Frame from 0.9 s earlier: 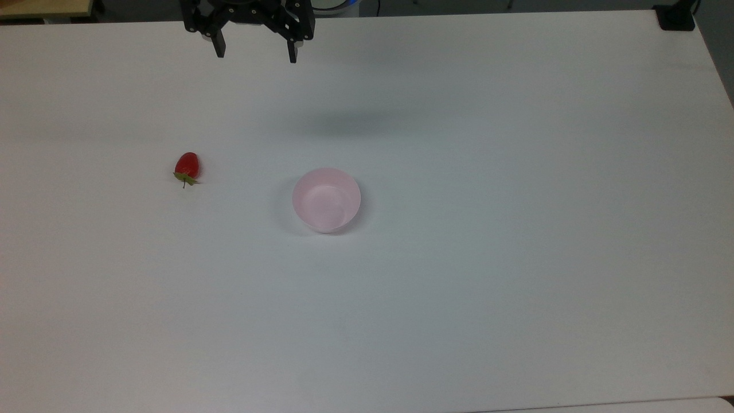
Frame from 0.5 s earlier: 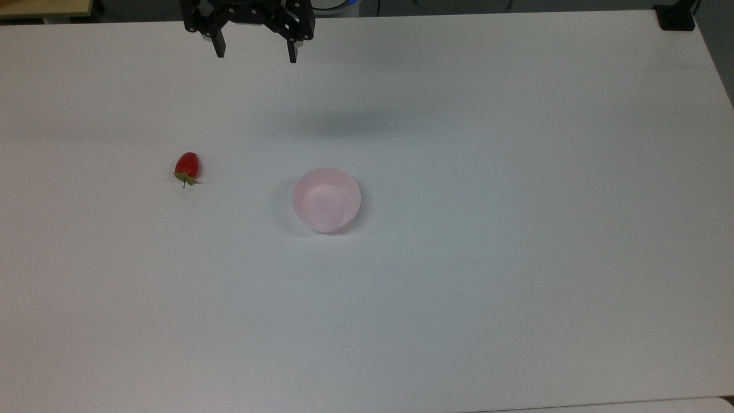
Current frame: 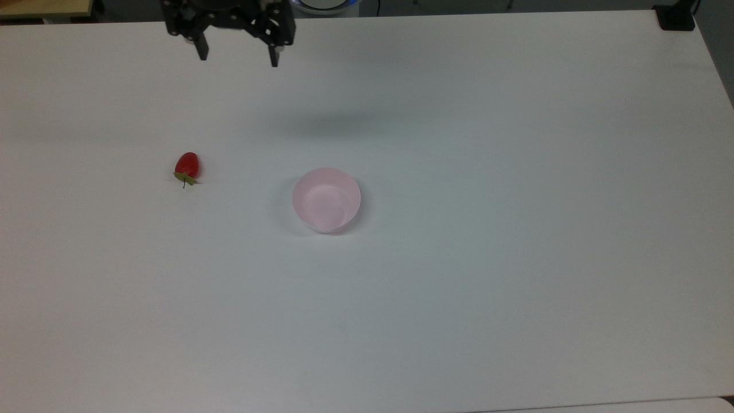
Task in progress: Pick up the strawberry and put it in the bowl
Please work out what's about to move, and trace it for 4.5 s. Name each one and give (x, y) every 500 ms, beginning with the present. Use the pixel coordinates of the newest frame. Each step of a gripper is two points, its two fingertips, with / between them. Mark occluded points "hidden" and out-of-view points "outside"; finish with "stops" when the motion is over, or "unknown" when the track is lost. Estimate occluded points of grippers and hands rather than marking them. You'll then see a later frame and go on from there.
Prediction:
red strawberry: (187, 169) (187, 169) (187, 169) (186, 169) (184, 173) (265, 181) (325, 187) (327, 199) stops
gripper: (206, 55)/(270, 61) (143, 88)/(203, 91) (147, 132)/(200, 134) (170, 170)/(206, 171) (173, 178)/(196, 179) (249, 184)/(274, 187) (315, 190)/(340, 192) (292, 182)/(346, 188) (259, 71)/(321, 82) (242, 29)/(306, 39)

